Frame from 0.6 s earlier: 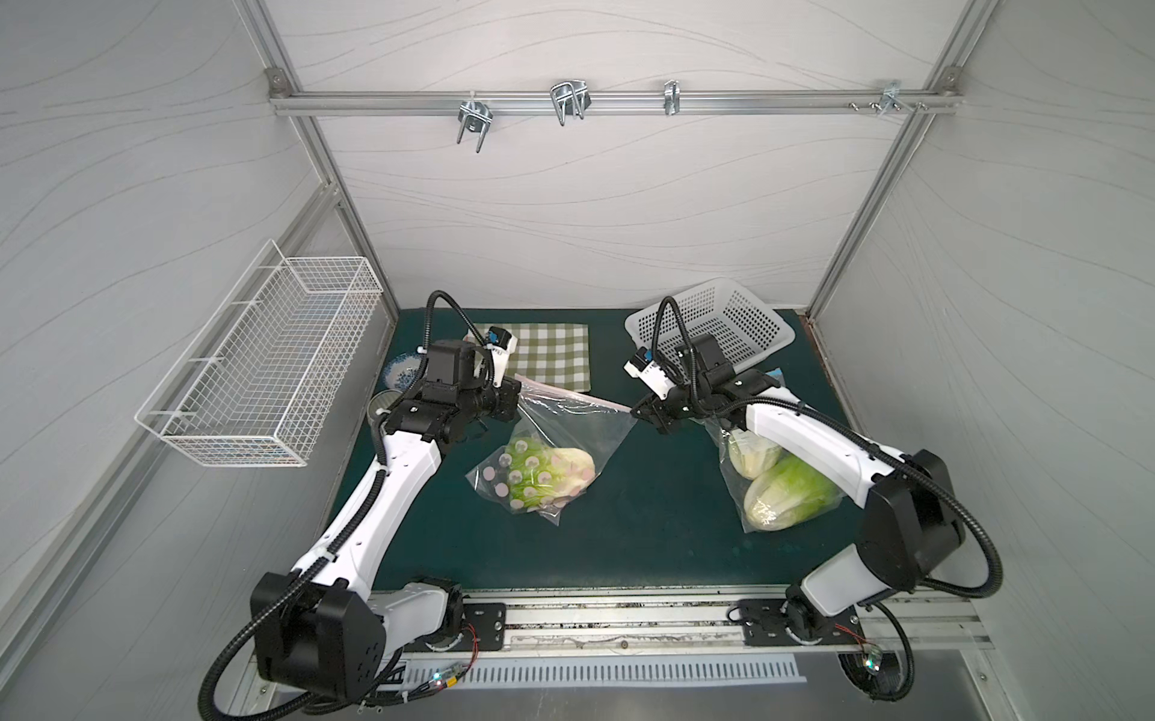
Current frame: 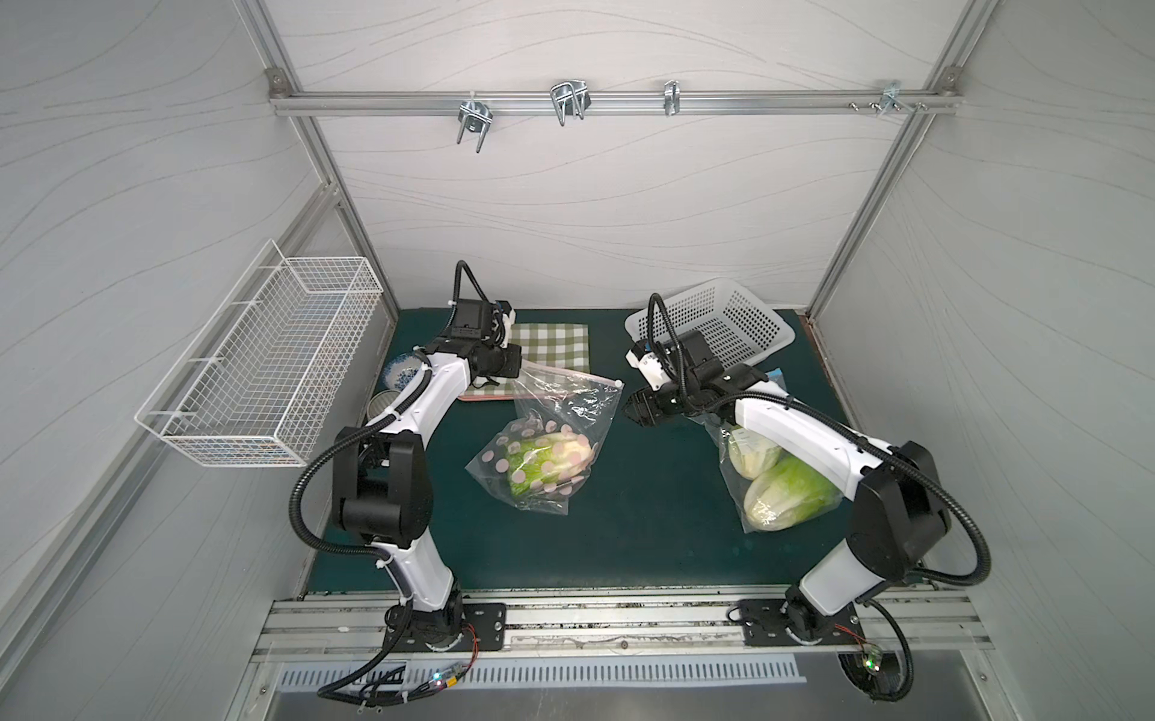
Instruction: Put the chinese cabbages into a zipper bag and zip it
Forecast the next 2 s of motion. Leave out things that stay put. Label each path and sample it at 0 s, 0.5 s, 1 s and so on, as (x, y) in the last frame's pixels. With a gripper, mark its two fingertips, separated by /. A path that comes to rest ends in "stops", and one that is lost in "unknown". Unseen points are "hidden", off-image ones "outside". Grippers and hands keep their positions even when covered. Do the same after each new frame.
robot's left gripper: (510, 360)/(519, 362) (472, 362)/(505, 363) (466, 393)/(514, 393) (404, 418)/(451, 403) (420, 436)/(463, 423)
robot's right gripper: (624, 410)/(643, 400) (575, 451)/(596, 445) (647, 422)/(674, 407) (758, 411)/(805, 418) (740, 412)/(784, 415)

